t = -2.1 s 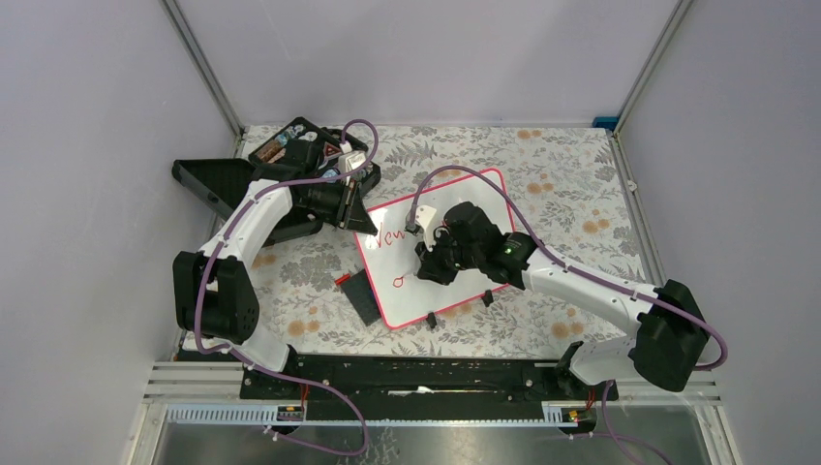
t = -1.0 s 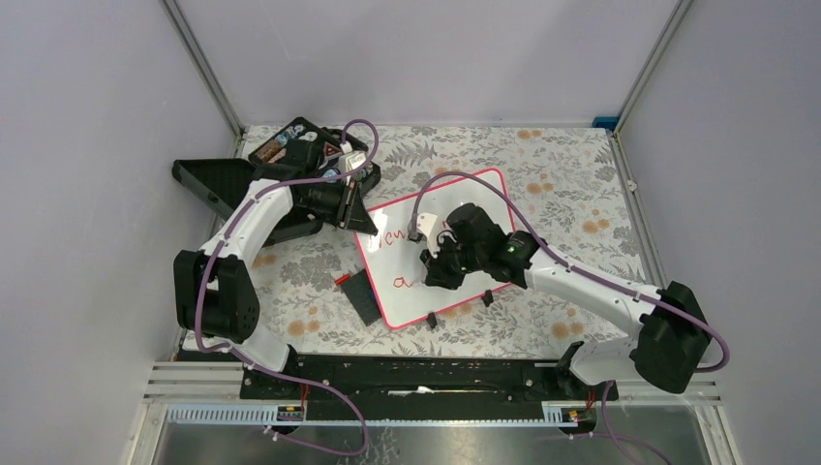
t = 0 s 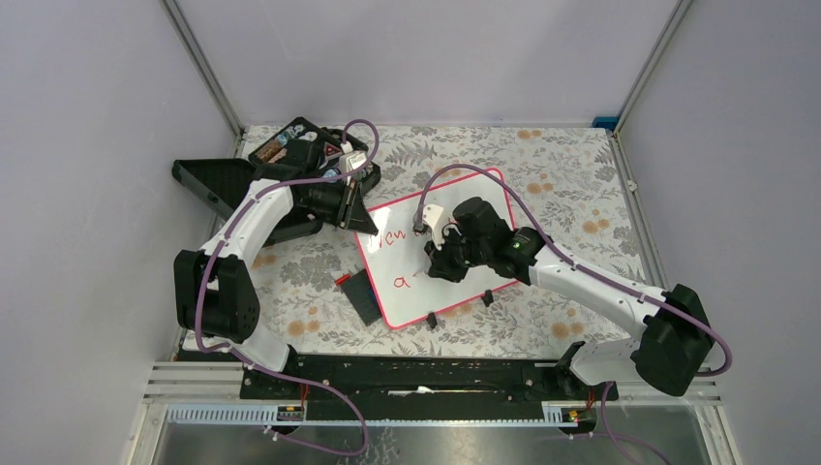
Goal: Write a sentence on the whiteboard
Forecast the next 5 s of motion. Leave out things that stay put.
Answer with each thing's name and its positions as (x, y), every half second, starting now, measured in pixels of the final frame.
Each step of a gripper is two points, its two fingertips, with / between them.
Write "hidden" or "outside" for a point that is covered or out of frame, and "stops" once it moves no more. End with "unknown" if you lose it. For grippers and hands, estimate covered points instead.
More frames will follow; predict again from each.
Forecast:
red whiteboard marker: (432, 272) (434, 275) (437, 273) (440, 272) (443, 270) (446, 266) (451, 265) stops
robot's right gripper: (431, 271)/(431, 270) (432, 274)/(433, 273) (437, 275)/(437, 274) (439, 268)/(440, 267) (441, 270)/(442, 268) (444, 265)/(445, 264) (449, 264)/(450, 262) (455, 268)/(456, 267) stops

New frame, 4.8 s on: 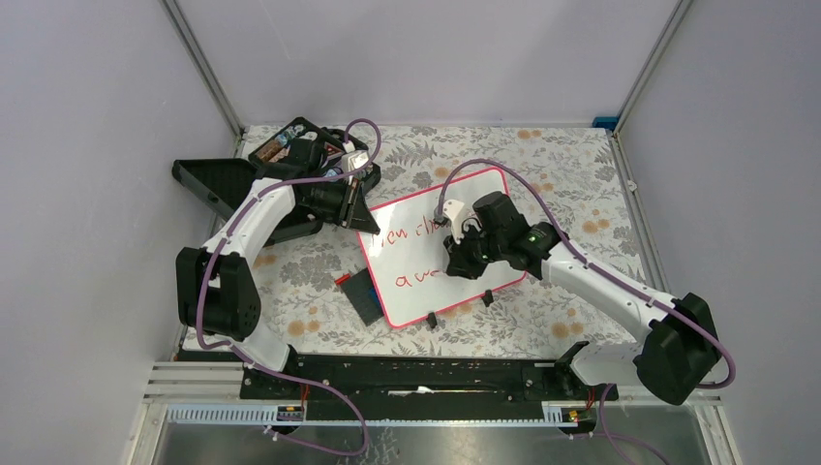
red whiteboard marker: (450, 271) (457, 271) (458, 268) (459, 273) (464, 271) (463, 266) (468, 261) (469, 266) (470, 269) (465, 257) (465, 256)
robot's right gripper: (449, 270)/(450, 269) (455, 270)/(456, 269) (456, 267)/(457, 266) (457, 274)/(458, 272) (463, 270)/(463, 268) (461, 265)/(462, 263) (467, 259)/(468, 257) (466, 262)/(467, 261) (470, 271)/(471, 270) (463, 255)/(464, 254) (462, 255)/(463, 254)

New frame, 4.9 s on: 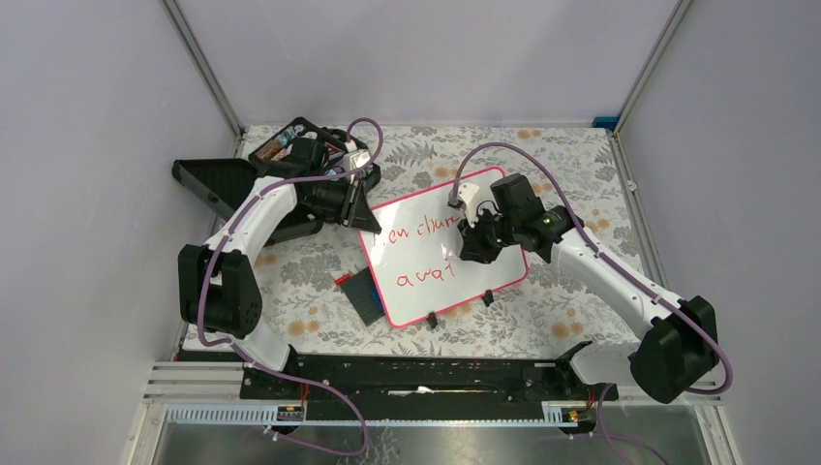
red whiteboard marker: (464, 256) (467, 258) (473, 258) (476, 257) (481, 256) (480, 251) (479, 247) (479, 254) (484, 264) (487, 260) (489, 257)
robot's right gripper: (462, 255)/(463, 254) (465, 257)/(466, 256) (473, 257)/(474, 256) (475, 256)/(476, 255) (480, 255)/(480, 254) (480, 253)/(481, 252) (476, 246)/(477, 245) (478, 253)/(479, 252) (482, 266)/(483, 264) (487, 261)/(488, 260) (489, 255)/(490, 253)

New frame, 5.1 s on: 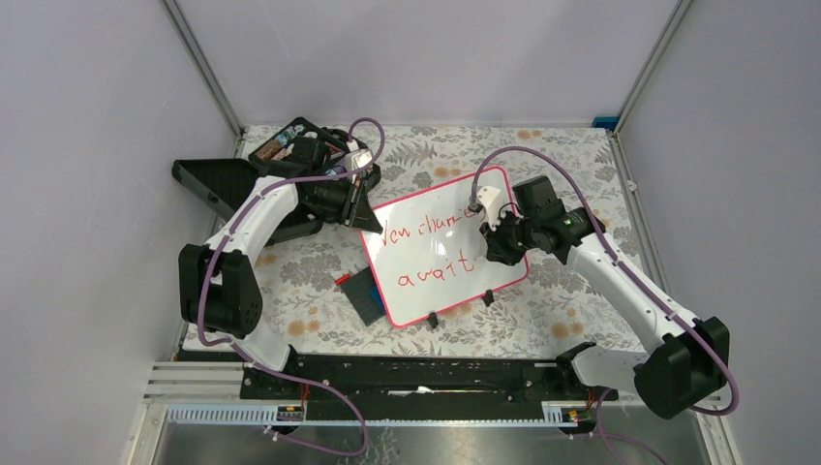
red whiteboard marker: (490, 257) (491, 261) (481, 250) (469, 235) (470, 221) (475, 208) stops
robot's left gripper: (382, 229)/(383, 230) (382, 229)/(383, 230) (382, 229)/(384, 230) (360, 201)/(370, 206) (312, 214)/(324, 222) (329, 276)/(336, 287) (332, 273)/(337, 286) (337, 272)/(341, 285) (336, 271)/(337, 275) (331, 267)/(334, 280) (334, 273)/(335, 276)
robot's right gripper: (489, 256)/(490, 254) (490, 259)/(491, 257) (480, 252)/(481, 251) (466, 232)/(467, 230) (464, 220)/(465, 219) (472, 207)/(472, 206) stops

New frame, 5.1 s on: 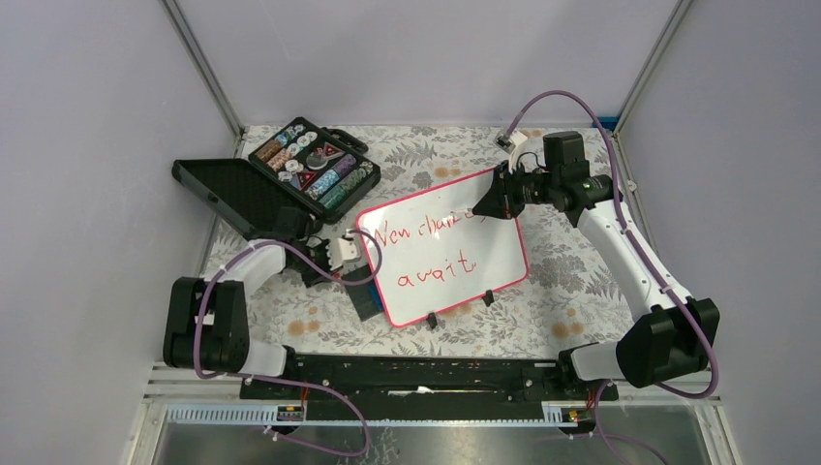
red whiteboard marker: (477, 209) (477, 209) (466, 219) (451, 229) (446, 236) (442, 241) stops
red marker cap: (337, 277) (328, 256) (371, 235) (396, 243) (399, 246) (401, 248) (402, 250) (403, 251) (405, 251) (409, 250) (416, 248)
robot's left gripper: (331, 276)/(331, 279) (326, 257)/(327, 260) (376, 230)/(377, 233) (397, 243)/(397, 246) (399, 242)/(399, 245) (401, 249)/(401, 252) (402, 252)/(402, 255) (402, 251)/(402, 255) (404, 253)/(404, 257) (407, 253)/(407, 256) (414, 249)/(414, 252)
robot's right gripper: (474, 209)/(475, 209) (474, 209)/(475, 209) (465, 214)/(466, 213) (452, 227)/(452, 226) (443, 238)/(443, 237) (442, 239)/(442, 239) (440, 241)/(440, 240) (440, 241)/(440, 240) (438, 242)/(438, 241) (434, 244)/(434, 244) (431, 243)/(431, 243)

